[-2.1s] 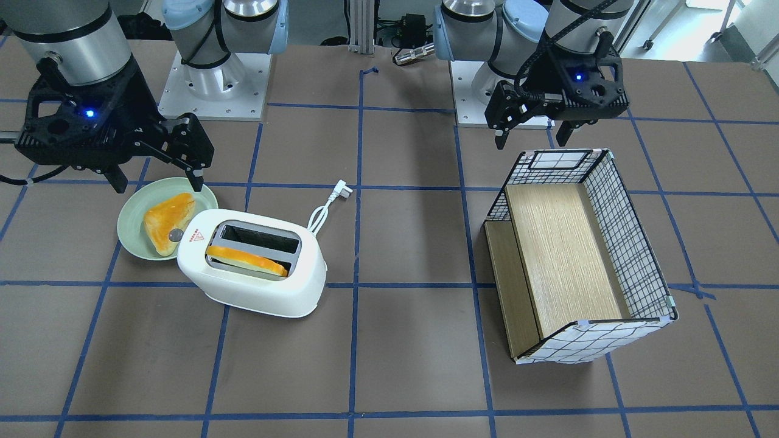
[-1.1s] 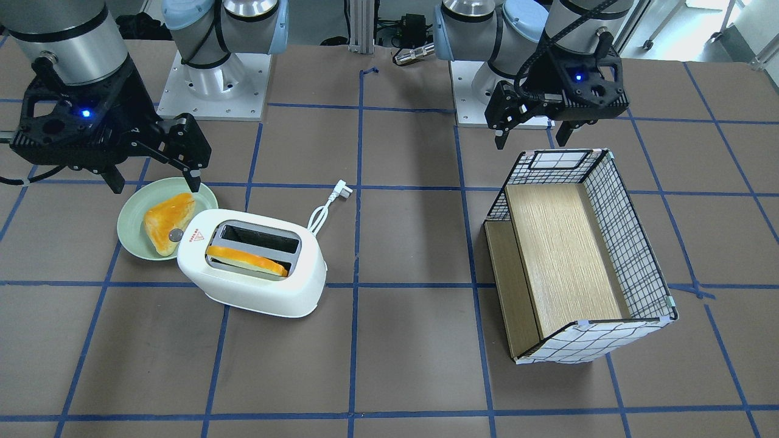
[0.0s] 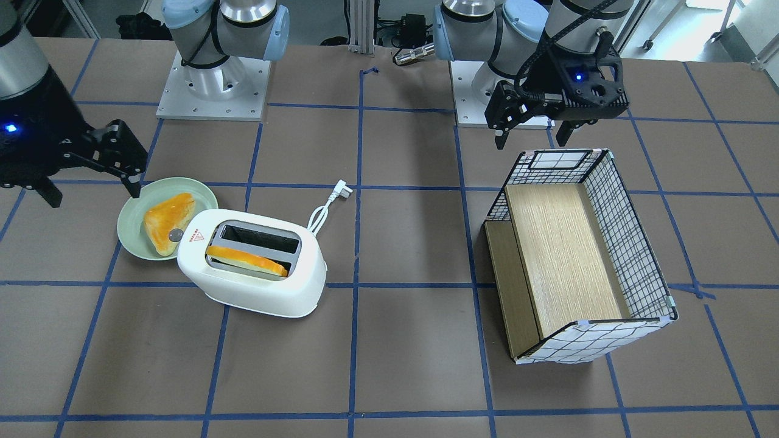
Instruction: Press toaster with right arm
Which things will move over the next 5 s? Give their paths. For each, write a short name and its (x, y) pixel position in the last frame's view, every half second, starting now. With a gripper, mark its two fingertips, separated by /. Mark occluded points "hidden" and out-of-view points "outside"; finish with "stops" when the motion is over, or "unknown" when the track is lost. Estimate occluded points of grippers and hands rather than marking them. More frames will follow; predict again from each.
robot's right gripper: (108, 201)/(38, 211) (115, 220)/(87, 226) (146, 213)/(137, 215) (152, 209)/(151, 209) (155, 209)/(155, 209) (170, 217)/(170, 217) (166, 225)/(166, 225) (169, 231)/(169, 231) (176, 234)/(175, 234) stops

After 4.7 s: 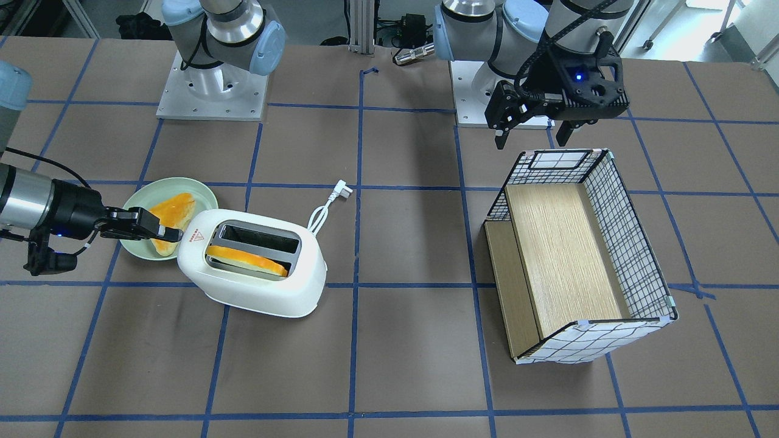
robot's right gripper: (176, 236)/(176, 236) (182, 237)/(182, 237) (188, 237)/(188, 237) (192, 239)/(192, 239) (196, 241)/(196, 241) (187, 241)/(187, 241) (146, 228)/(146, 228) (106, 199)/(103, 199) (76, 172)/(51, 170) (109, 167)/(48, 159) (166, 175)/(103, 166)

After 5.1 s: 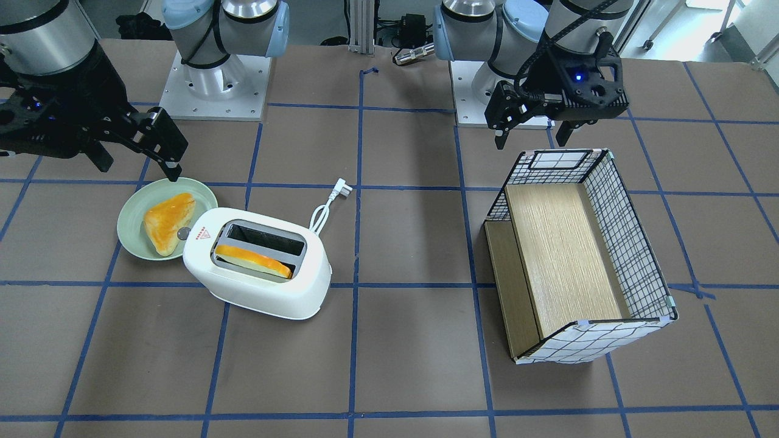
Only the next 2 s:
robot's right gripper: (176, 176)/(112, 167) (196, 177)/(130, 173) (195, 177)/(127, 175) (190, 177)/(119, 180) (190, 177)/(119, 180)

